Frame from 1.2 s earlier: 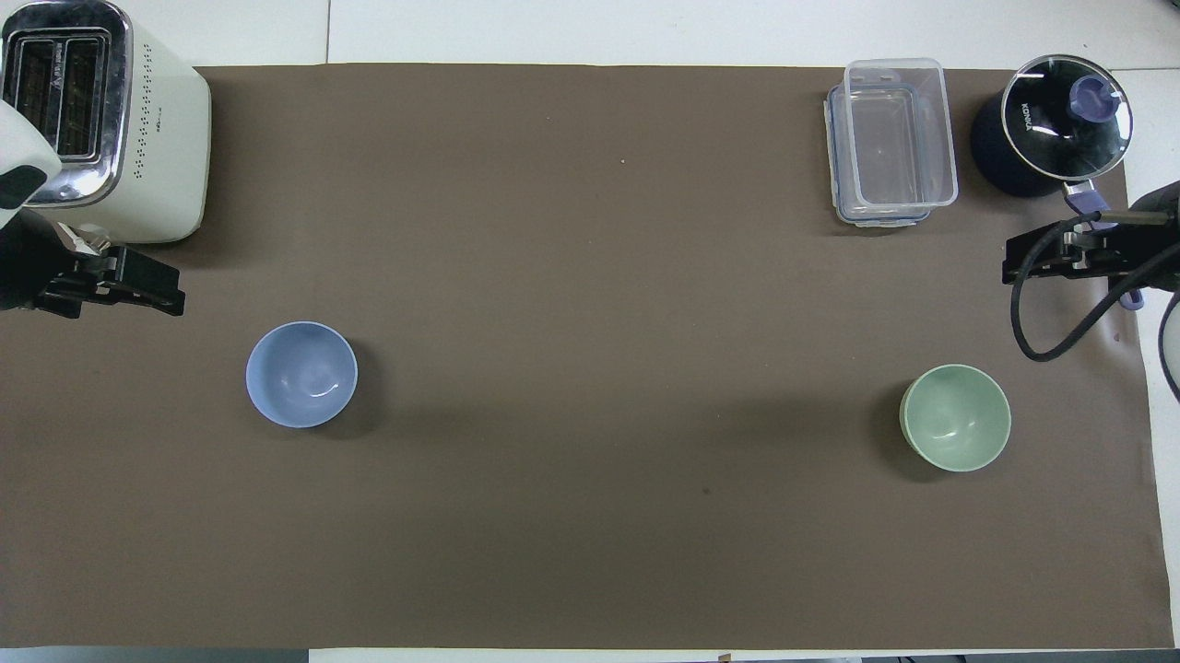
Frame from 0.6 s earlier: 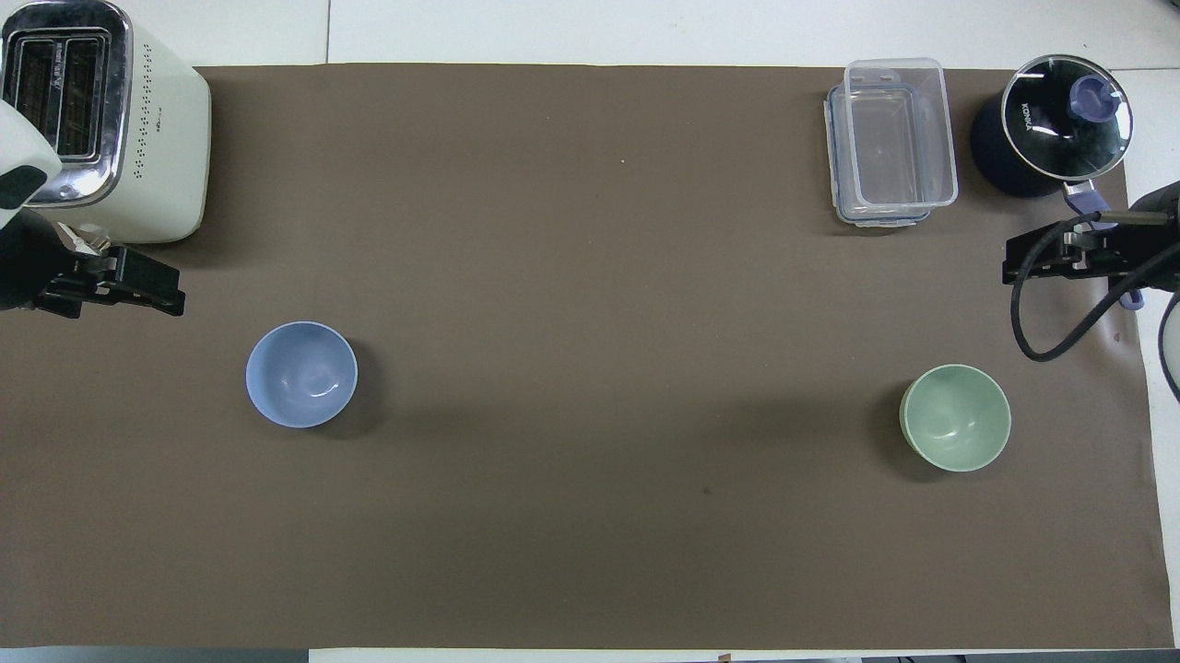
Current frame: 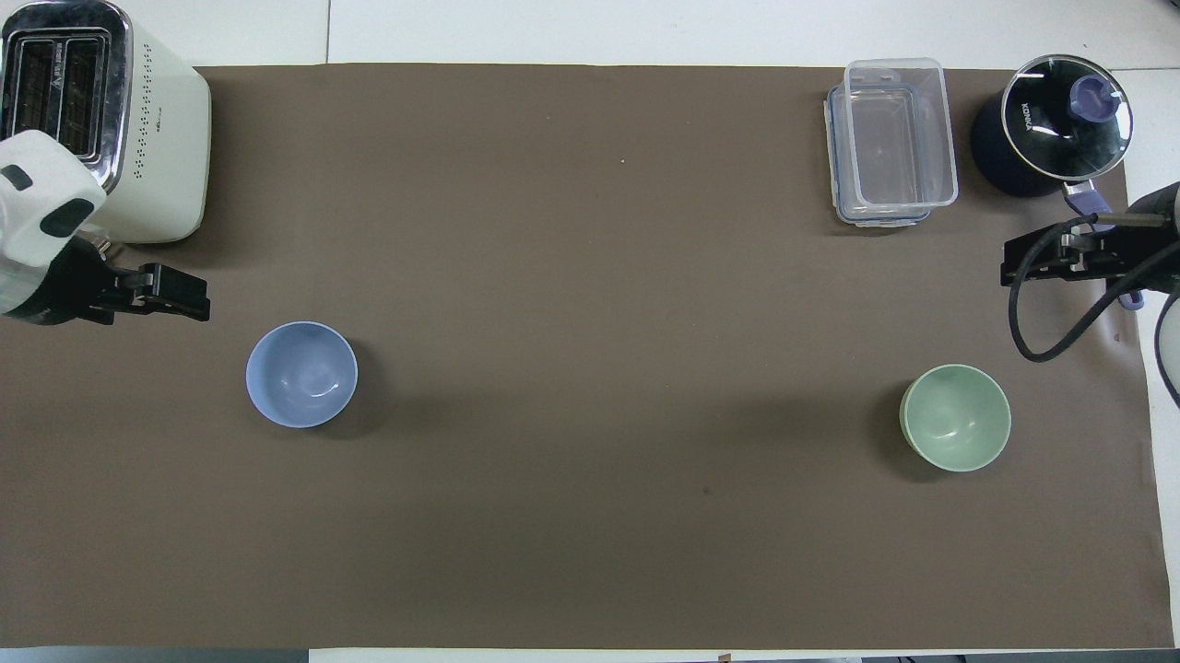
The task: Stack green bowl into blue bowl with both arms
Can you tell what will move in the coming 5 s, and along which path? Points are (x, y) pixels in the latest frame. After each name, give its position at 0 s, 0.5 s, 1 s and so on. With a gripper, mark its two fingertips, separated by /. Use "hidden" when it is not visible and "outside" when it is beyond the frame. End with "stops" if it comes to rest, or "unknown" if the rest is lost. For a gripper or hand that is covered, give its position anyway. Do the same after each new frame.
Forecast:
blue bowl: (301, 374) (301, 374) (301, 374) (303, 377) (411, 332) (580, 352) (639, 386) (625, 386) stops
green bowl: (955, 418) (955, 418) (955, 418) (955, 418) (955, 418) (955, 418) (956, 413) (957, 390) (856, 379) (734, 370) (647, 367)
robot's left gripper: (201, 309)/(111, 314) (265, 356)/(195, 357) (278, 370)/(222, 367) (257, 374)/(253, 374) (310, 310)/(307, 310) (570, 367)/(567, 368) (584, 383)/(582, 383) (581, 380)/(563, 381) (469, 299)/(395, 312) (250, 286)/(163, 294) (189, 321)/(91, 325)
robot's right gripper: (1108, 283)/(1008, 275) (1106, 290)/(1007, 282) (1118, 326)/(1030, 319) (1070, 377)/(994, 371) (1031, 412)/(960, 406) (1038, 418)/(976, 417) (994, 416)/(988, 416) (1003, 391)/(1000, 390) (940, 380)/(936, 380) (773, 375)/(769, 375) (680, 368)/(676, 368)

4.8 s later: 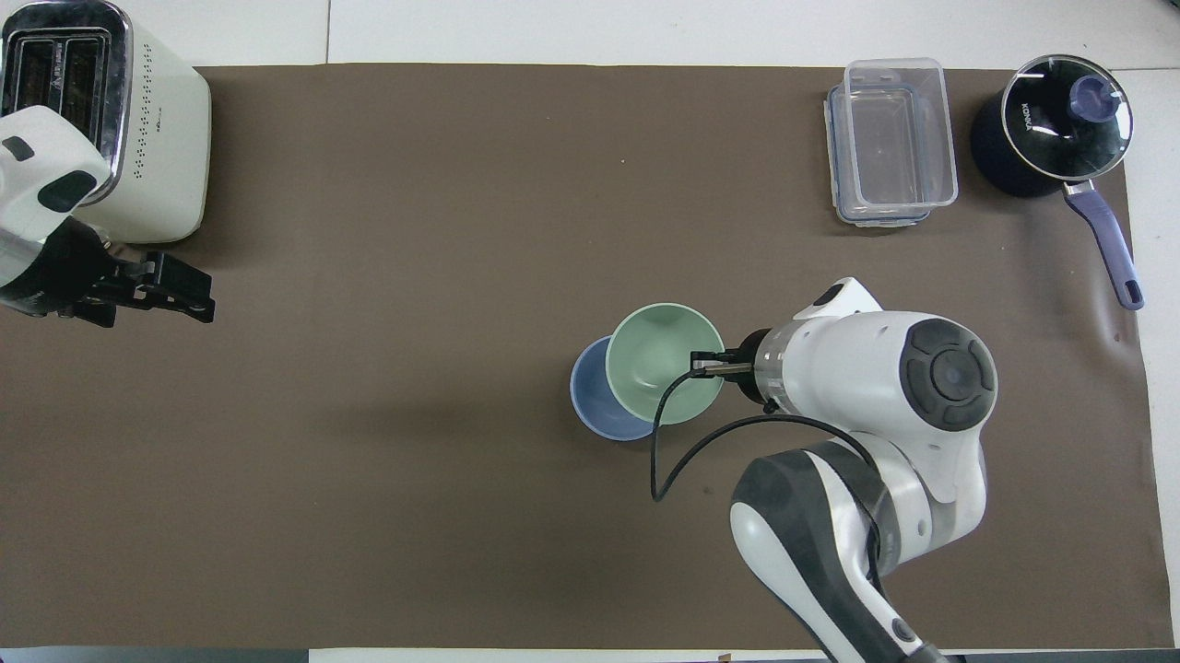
green bowl: (666, 363) (625, 372) (623, 383) stops
robot's left gripper: (203, 309)/(108, 314) (185, 314)/(87, 316) (181, 302)/(83, 304) (183, 302)/(85, 304) (184, 301)/(86, 303) (191, 302)/(93, 303) (188, 304)/(88, 305) (182, 304)/(83, 305) (175, 304)/(74, 305) stops
robot's right gripper: (713, 364)/(709, 364) (673, 370)/(669, 370) (676, 379)/(672, 379) (677, 380)/(673, 381) (686, 378)/(661, 381) (755, 352)/(687, 354) (885, 323)/(813, 310) (970, 299)/(892, 284) (1030, 269)/(944, 256) (1058, 266)/(966, 254) (1064, 279)/(970, 273)

